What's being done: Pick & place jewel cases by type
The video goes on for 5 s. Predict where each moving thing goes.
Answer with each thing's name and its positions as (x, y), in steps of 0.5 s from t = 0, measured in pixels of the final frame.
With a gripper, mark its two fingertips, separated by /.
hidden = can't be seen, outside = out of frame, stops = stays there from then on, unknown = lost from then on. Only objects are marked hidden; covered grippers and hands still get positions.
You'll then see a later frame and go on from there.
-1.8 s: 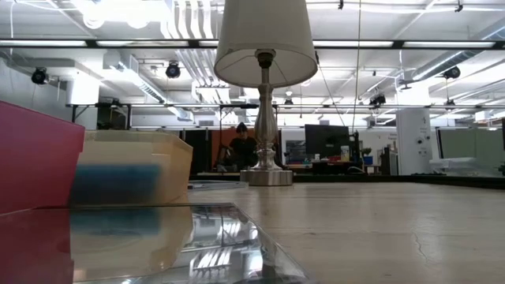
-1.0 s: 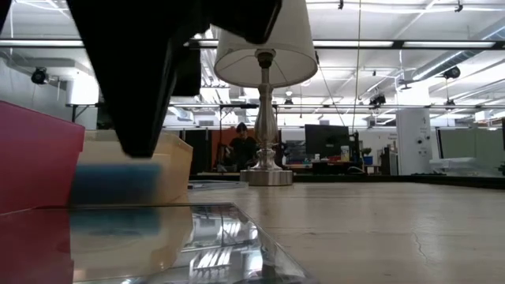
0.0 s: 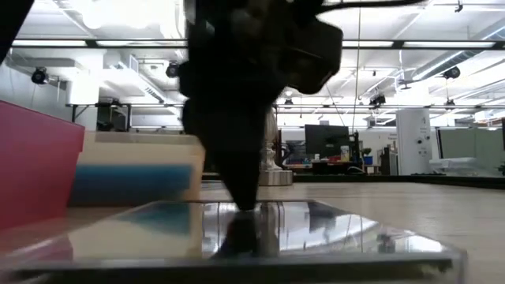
clear jewel case with black tray: (233, 237) (222, 234) (212, 231) stops
yellow plastic bin with blue patch: (129, 169) (126, 169) (123, 169) (122, 169) (122, 169) (121, 169) (112, 169) (104, 169) stops
robot's left gripper: (248, 207)/(248, 207) (285, 199)/(285, 199) (195, 213)/(195, 213) (243, 129)/(243, 129) (271, 138)/(271, 138) (229, 164)/(229, 164) (159, 173)/(159, 173) (125, 134)/(125, 134) (98, 58)/(98, 58) (76, 121)/(76, 121) (88, 152)/(88, 152)

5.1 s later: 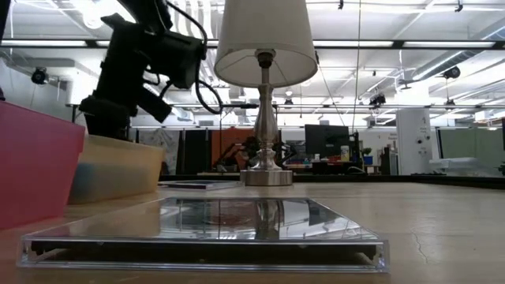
yellow plastic bin with blue patch: (103, 169) (106, 169) (111, 170) (115, 170) (117, 170) (117, 170) (117, 170) (117, 170) (119, 170) (127, 170) (130, 170)
robot's left gripper: (95, 158)/(95, 158) (104, 164)/(104, 164) (108, 167)/(108, 167) (111, 162)/(111, 162) (134, 130)/(134, 130) (106, 106)/(106, 106) (34, 147)/(34, 147) (7, 184)/(7, 184) (40, 178)/(40, 178) (61, 173)/(61, 173) (73, 171)/(73, 171)

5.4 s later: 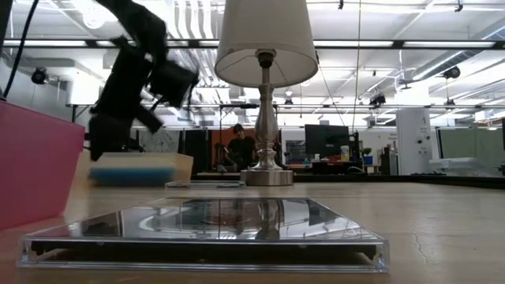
clear jewel case: (205, 185) (205, 185) (205, 185) (205, 185) (220, 187) (222, 187) (222, 187) (222, 187) (234, 188) (247, 189) (249, 189)
robot's left gripper: (90, 159)/(90, 159) (207, 132)/(207, 132) (217, 159)/(217, 159) (215, 183)/(215, 183) (232, 182)/(232, 182) (257, 162)/(257, 162) (238, 165)/(238, 165) (231, 169)/(231, 169) (239, 188)/(239, 188) (272, 156)/(272, 156) (280, 66)/(280, 66)

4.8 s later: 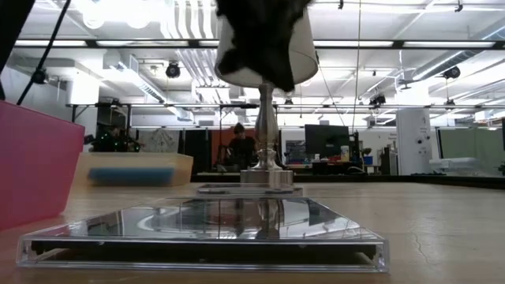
robot's left gripper: (291, 93)/(291, 93) (247, 70)/(247, 70) (200, 75)/(200, 75) (190, 96)/(190, 96) (195, 94)/(195, 94) (195, 95)/(195, 95) (190, 143)/(190, 143) (193, 158)/(193, 158) stops
robot's right gripper: outside outside outside outside outside (373, 40)/(377, 44) (356, 86)/(358, 90) (339, 114)/(341, 117) (326, 141)/(329, 145) (323, 139)/(329, 147) (316, 138)/(332, 153)

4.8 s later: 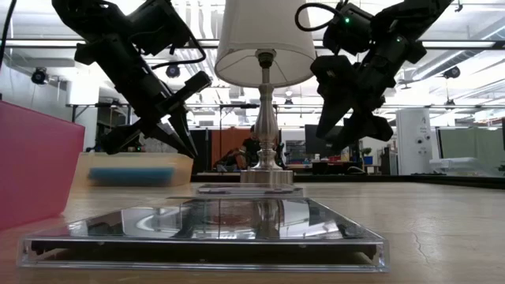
robot's left gripper: (195, 157)/(195, 157) (195, 157)/(195, 157) (183, 165)/(183, 165) (180, 169)/(180, 169) (176, 172)/(176, 172) (172, 180)/(172, 180) (185, 198)/(185, 198) (191, 196)/(191, 196) (202, 192)/(202, 192) (201, 215)/(201, 215) (200, 216)/(200, 216)
robot's right gripper: (319, 137)/(332, 151) (314, 137)/(333, 154) (315, 137)/(332, 154) (311, 131)/(327, 150) (312, 143)/(330, 164) (310, 142)/(328, 163) (310, 158)/(330, 177) (283, 172)/(303, 192) (279, 173)/(299, 193) (280, 173)/(300, 194) (278, 167)/(297, 188)

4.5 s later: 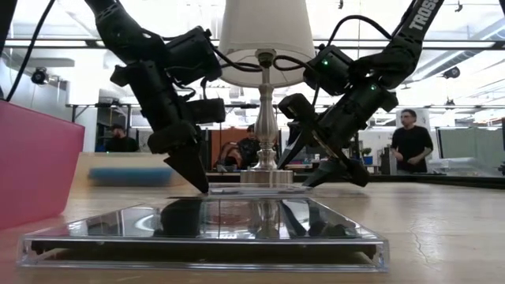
clear jewel case: (259, 189) (259, 189) (259, 189) (258, 186) (258, 183) (257, 180) (256, 179) (254, 175) (251, 172) (244, 161) (244, 160)
robot's right gripper: (280, 173)/(300, 194) (278, 167)/(297, 188) (278, 163)/(297, 185) (279, 157)/(298, 180) (279, 144)/(296, 168) (279, 143)/(297, 167) (279, 140)/(297, 165) (278, 131)/(295, 156) (280, 130)/(296, 156) (272, 107)/(285, 135) (272, 109)/(285, 136)

